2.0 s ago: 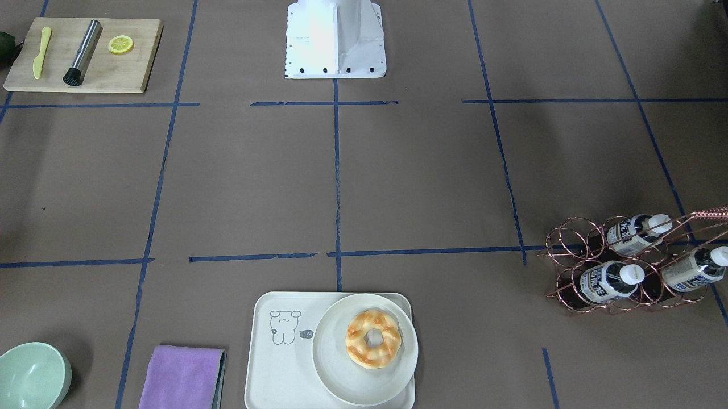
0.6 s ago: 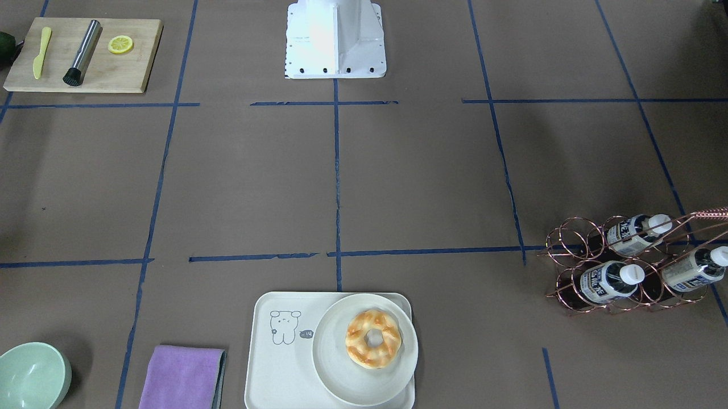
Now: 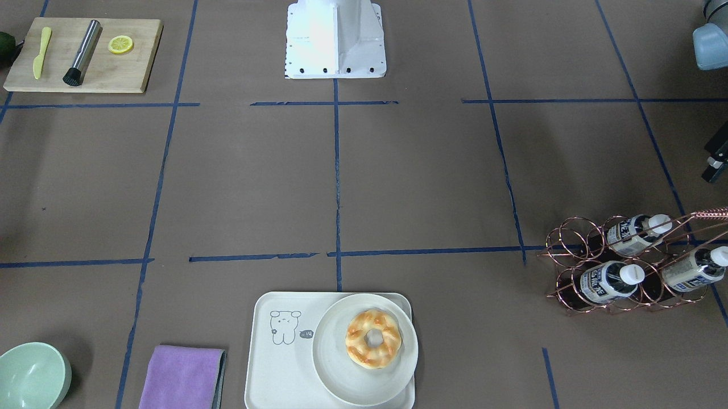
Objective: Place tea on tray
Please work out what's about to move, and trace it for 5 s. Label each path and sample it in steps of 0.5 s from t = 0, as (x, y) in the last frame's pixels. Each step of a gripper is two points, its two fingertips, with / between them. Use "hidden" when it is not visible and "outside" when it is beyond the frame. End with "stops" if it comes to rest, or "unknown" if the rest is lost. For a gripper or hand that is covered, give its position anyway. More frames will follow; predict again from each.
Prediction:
robot's left gripper: outside/(707, 181) (710, 209)/(663, 204) (693, 213)/(648, 210) (678, 216)/(637, 213) (675, 219)/(636, 216) (672, 221)/(635, 218) (670, 225)/(634, 223) stops

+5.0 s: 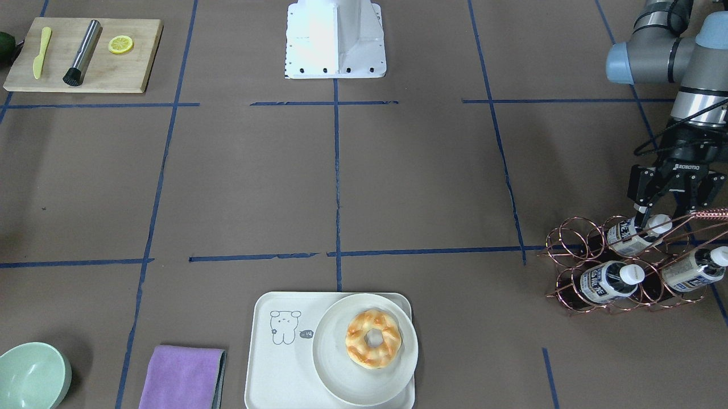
dark tea bottle with white cap: (621, 240) (621, 240) (621, 240) (621, 240) (624, 239) (628, 239) (636, 231) (644, 223) (643, 212) (632, 197) (620, 182)
robot's left gripper: (673, 227)/(638, 225) (673, 229)/(641, 227) (671, 231)/(642, 229) (670, 231)/(643, 230) (670, 232)/(651, 231) (676, 232)/(658, 231) (685, 230)/(667, 228) (694, 217)/(676, 216) (718, 195)/(699, 193) outside/(725, 164) (701, 158)/(682, 155)

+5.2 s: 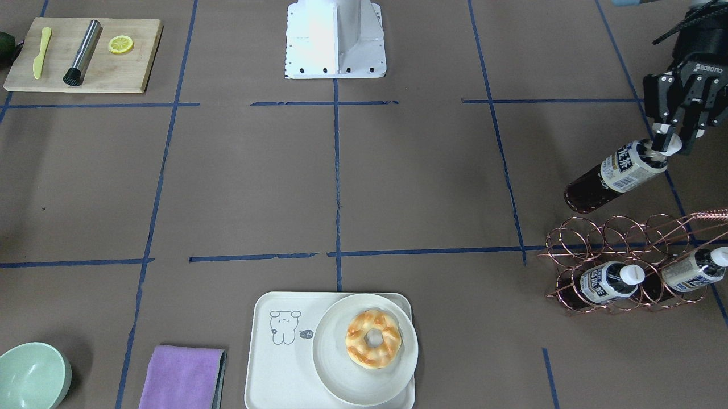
dark tea bottle with white cap: (615, 176) (580, 175) (466, 190) (380, 206) (345, 209) (337, 207) stops
robot's left gripper: (678, 155)/(659, 152) (591, 157)/(572, 156) (468, 164)/(449, 165) (378, 185)/(359, 186) (348, 185)/(329, 187) (343, 183)/(325, 185) (342, 182)/(323, 183) (346, 179)/(318, 181) (365, 153)/(313, 152) (406, 150)/(357, 150) (464, 147)/(417, 146)

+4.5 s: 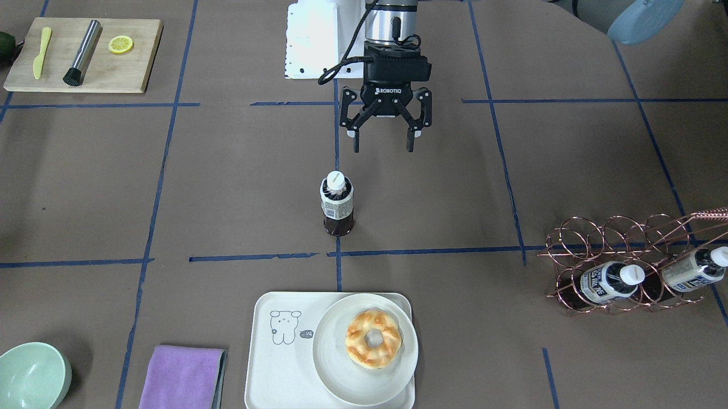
robot's left gripper: (404, 150)/(355, 150) (462, 147)/(415, 146) (537, 145)/(490, 143) (689, 148)/(637, 141) outside outside outside stops
robot's right gripper: outside outside outside outside outside (35, 171)/outside (194, 163)/(144, 176) (302, 165)/(250, 173) (344, 177)/(298, 182) (347, 178)/(308, 182) (348, 178)/(316, 181)

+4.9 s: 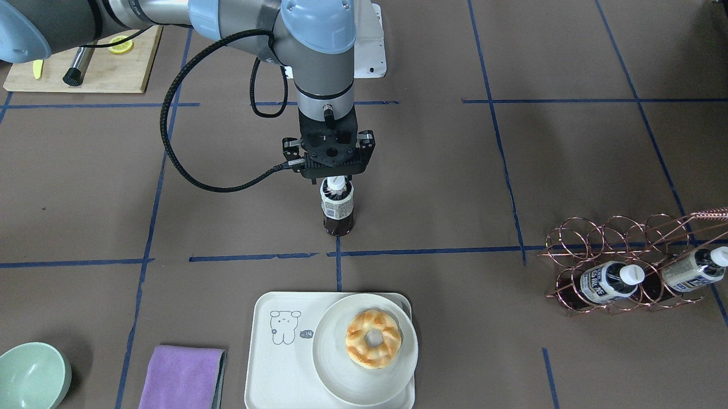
dark tea bottle with white cap: (337, 206) (337, 206) (337, 206) (338, 206) (322, 237) (298, 285) (282, 317) (279, 322) (277, 327) stops
robot's right gripper: (348, 177)/(314, 181) (354, 181)/(327, 184) (351, 183)/(325, 186) (348, 185)/(325, 187) (343, 190)/(325, 192) (306, 249)/(285, 250) (274, 311)/(252, 312) (271, 324)/(249, 325) (281, 319)/(249, 321) (286, 319)/(220, 322) (142, 287)/(69, 298)

